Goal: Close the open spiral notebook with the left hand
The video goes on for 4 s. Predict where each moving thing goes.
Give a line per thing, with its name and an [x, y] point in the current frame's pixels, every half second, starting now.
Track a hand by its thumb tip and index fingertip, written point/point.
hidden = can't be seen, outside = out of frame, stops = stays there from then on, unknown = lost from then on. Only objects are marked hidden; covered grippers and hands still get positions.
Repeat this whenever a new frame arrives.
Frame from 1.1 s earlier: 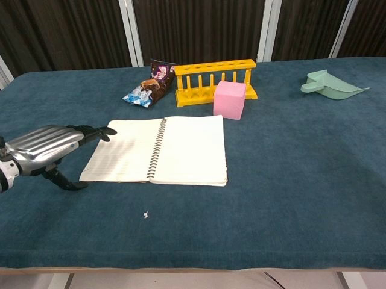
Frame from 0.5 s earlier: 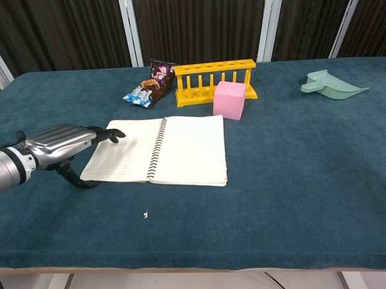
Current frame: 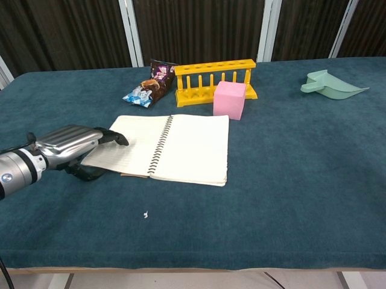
spiral notebook: [161, 148] [166, 147] [165, 146] [158, 152] [173, 152] [175, 157] [176, 159] [178, 163] [179, 163]
silver and black five-fingered robot hand: [107, 169]/[128, 144] [113, 149]/[132, 137] [115, 128]/[125, 127] [111, 131]/[123, 132] [168, 148]/[187, 136] [189, 151]/[226, 105] [182, 139]/[204, 100] [166, 148]/[183, 132] [169, 138]/[186, 118]

